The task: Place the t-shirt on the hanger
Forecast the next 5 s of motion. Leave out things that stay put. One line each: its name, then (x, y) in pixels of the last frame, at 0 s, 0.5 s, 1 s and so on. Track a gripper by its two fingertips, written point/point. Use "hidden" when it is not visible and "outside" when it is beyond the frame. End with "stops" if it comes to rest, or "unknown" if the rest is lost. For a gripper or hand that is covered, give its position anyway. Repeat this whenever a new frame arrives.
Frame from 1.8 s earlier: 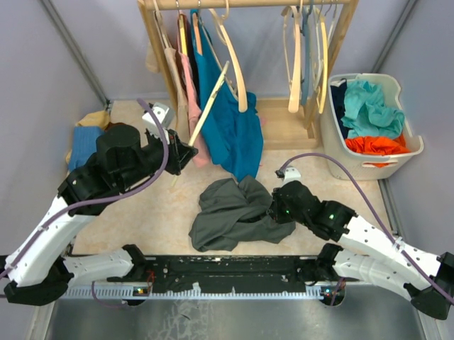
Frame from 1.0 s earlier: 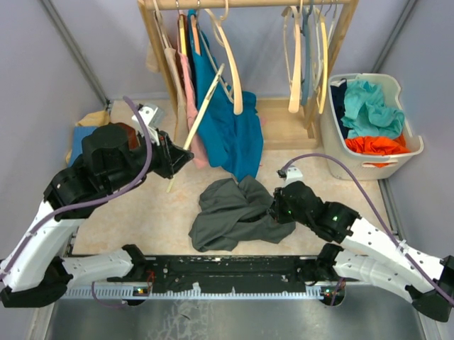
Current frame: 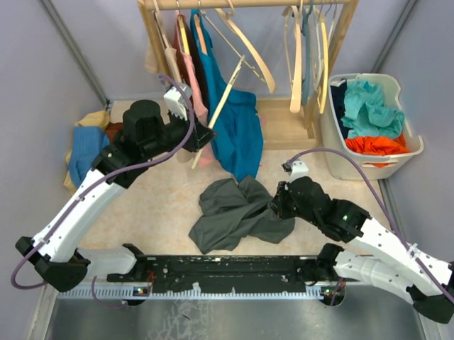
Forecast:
cream hanger with metal hook: (220, 109) (216, 106) (210, 106) (209, 107) (209, 108) (209, 110) (211, 108) (210, 108) (209, 106) (198, 102) (196, 114)
light wooden hanger: (242, 47) (244, 50) (238, 53) (238, 54) (239, 54) (242, 52) (249, 52) (254, 52) (257, 52) (266, 52) (271, 54)
robot's left gripper: (215, 131)/(217, 132) (208, 129)/(210, 130) (203, 129)/(205, 130) (200, 129)/(202, 130) (200, 131)/(202, 132) (201, 132)/(203, 133) (200, 130)/(202, 132) (196, 128)/(198, 129) (190, 125)/(192, 126) (175, 123)/(177, 125) (169, 147)/(171, 149)
robot's right gripper: (270, 203)/(270, 203) (268, 202)/(268, 202) (256, 188)/(270, 185) (247, 123)/(266, 119) (254, 94)/(272, 91) (255, 89)/(262, 88) (259, 88)/(264, 87) (264, 88)/(268, 87) (265, 87)/(270, 87) (270, 88)/(275, 87) (274, 89)/(293, 87)

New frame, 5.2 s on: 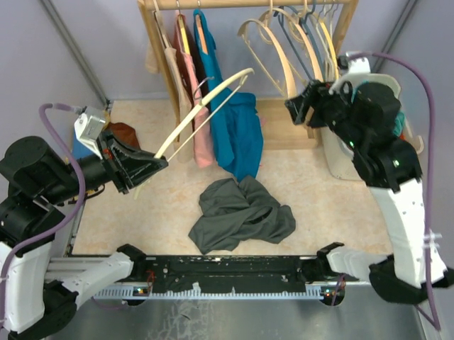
cream hanger with metal hook: (197, 123) (202, 163) (205, 192) (204, 212) (205, 227) (204, 234) (208, 232) (214, 227) (218, 219) (221, 210) (224, 207)
light wooden hanger: (272, 55) (262, 56) (262, 56) (265, 56) stops
robot's left gripper: (166, 157)/(167, 160) (174, 190)/(174, 192) (180, 215)/(181, 217) (176, 233)/(177, 234) (173, 247)/(173, 249) (178, 251)/(178, 252) (182, 246)/(182, 247) (185, 248)/(185, 250) (188, 243)/(188, 244) (193, 232)/(193, 233) (195, 233)/(195, 234)
robot's right gripper: (287, 100)/(307, 99) (277, 175)/(290, 175) (263, 209)/(274, 208) (265, 211)/(276, 211) (271, 211)/(274, 210) (271, 207)/(271, 207) (265, 203)/(265, 203) (264, 193)/(264, 193) (259, 191)/(259, 191) (254, 186)/(254, 186) (252, 175)/(252, 175)

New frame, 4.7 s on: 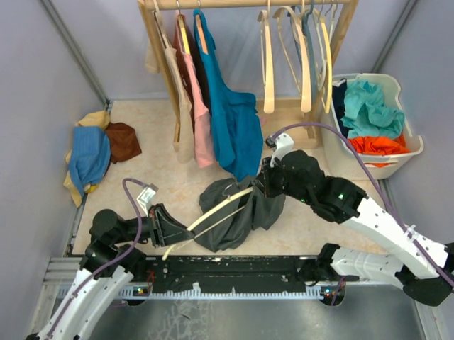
dark grey t-shirt: (238, 212) (237, 211) (235, 211) (235, 210) (236, 209) (235, 208) (235, 207) (235, 207) (235, 207) (241, 206) (256, 202)
cream hanger with metal hook: (222, 208) (226, 206) (229, 203) (232, 201) (233, 199) (233, 197) (232, 196) (231, 196) (231, 199) (239, 200) (252, 191)
robot's left gripper: (195, 232)/(195, 234) (197, 229)/(197, 230) (199, 225)/(199, 226) (200, 223)/(199, 224) (200, 222)/(200, 223) (201, 221)/(200, 222) (201, 221)/(200, 222) (201, 221)/(200, 222) (201, 217)/(199, 221) (192, 201)/(193, 208) (191, 215)/(195, 218)
robot's right gripper: (253, 180)/(253, 180) (247, 180)/(247, 180) (239, 186)/(239, 186) (240, 188)/(240, 188) (236, 187)/(236, 187) (233, 187)/(234, 186) (231, 185)/(233, 183) (228, 182)/(231, 181) (228, 182)/(228, 182) (240, 184)/(240, 184) (255, 172)/(255, 172)

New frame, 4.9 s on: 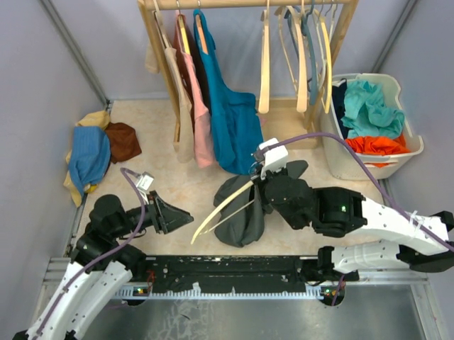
cream hanger with metal hook: (252, 193) (257, 180) (258, 174) (261, 175) (262, 176) (262, 176) (262, 176) (263, 176) (267, 180) (269, 179) (272, 176)
robot's left gripper: (190, 213)/(194, 217) (196, 218)/(200, 219) (210, 221)/(215, 224) (226, 228)/(233, 235) (223, 224)/(232, 233) (229, 224)/(237, 235) (240, 222)/(244, 226) (231, 220)/(231, 220) (211, 218)/(211, 218) (200, 213)/(200, 213) (192, 207)/(192, 207)
robot's right gripper: (254, 174)/(254, 174) (263, 157)/(263, 157) (269, 150)/(269, 150) (269, 150)/(269, 150) (272, 151)/(272, 151) (273, 152)/(273, 152) (272, 152)/(272, 152) (273, 152)/(273, 152) (277, 157)/(277, 157) (279, 157)/(279, 157) (285, 153)/(285, 153)

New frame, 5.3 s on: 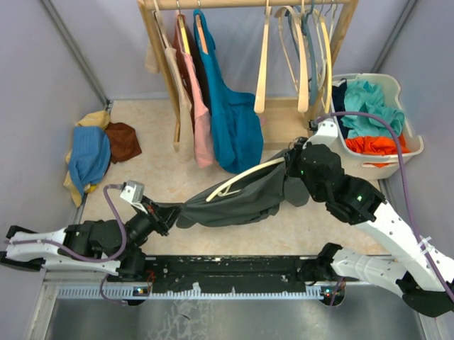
dark grey t-shirt: (247, 194) (245, 193) (246, 193) (246, 192) (247, 190) (249, 189) (266, 189) (272, 194) (263, 204) (261, 213) (261, 218)
cream hanger with metal hook: (274, 174) (275, 174) (277, 173) (276, 171) (276, 166) (278, 163) (286, 166) (284, 171) (273, 179) (270, 193) (272, 202)
robot's left gripper: (185, 204)/(185, 204) (178, 201)/(178, 201) (175, 201)/(175, 201) (176, 201)/(176, 201) (176, 200)/(176, 200) (179, 199)/(179, 199) (186, 182)/(186, 182) (209, 197)/(211, 199) (216, 191)/(224, 198) (232, 193)/(239, 200) (241, 199)/(246, 207)
robot's right gripper: (288, 151)/(288, 151) (292, 153)/(292, 153) (294, 153)/(294, 153) (298, 147)/(298, 147) (298, 142)/(298, 142) (300, 137)/(300, 137) (303, 148)/(303, 148) (297, 148)/(297, 148) (277, 155)/(277, 155) (276, 158)/(276, 158) (272, 166)/(272, 166)

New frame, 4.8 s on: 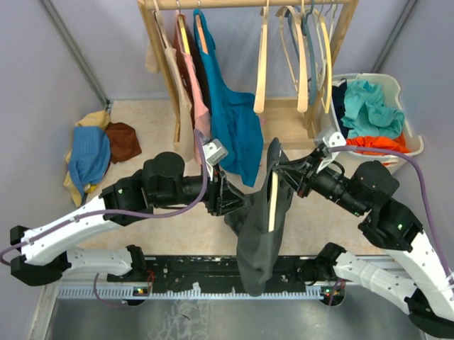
dark grey t-shirt: (261, 218) (261, 220) (261, 220) (260, 216) (260, 211) (260, 197) (262, 196) (262, 196) (257, 196) stops
cream hanger with metal hook: (272, 200) (269, 204) (267, 202) (267, 196) (270, 189) (276, 178) (278, 176) (278, 175) (272, 177) (271, 179) (265, 176)
robot's left gripper: (245, 195)/(250, 202) (243, 200)/(249, 208) (250, 193)/(258, 199) (259, 193)/(264, 197) (256, 188)/(256, 188) (247, 171)/(247, 171) (261, 173)/(261, 173) (269, 180)/(270, 180) (266, 187)/(267, 190) (253, 202)/(257, 206) (250, 209)/(256, 214)
robot's right gripper: (273, 164)/(273, 164) (265, 172)/(265, 172) (265, 170)/(265, 170) (267, 166)/(267, 166) (273, 160)/(273, 160) (277, 150)/(277, 150) (276, 144)/(276, 144) (277, 140)/(277, 140) (281, 141)/(281, 141) (280, 140)/(280, 140) (274, 136)/(274, 136)

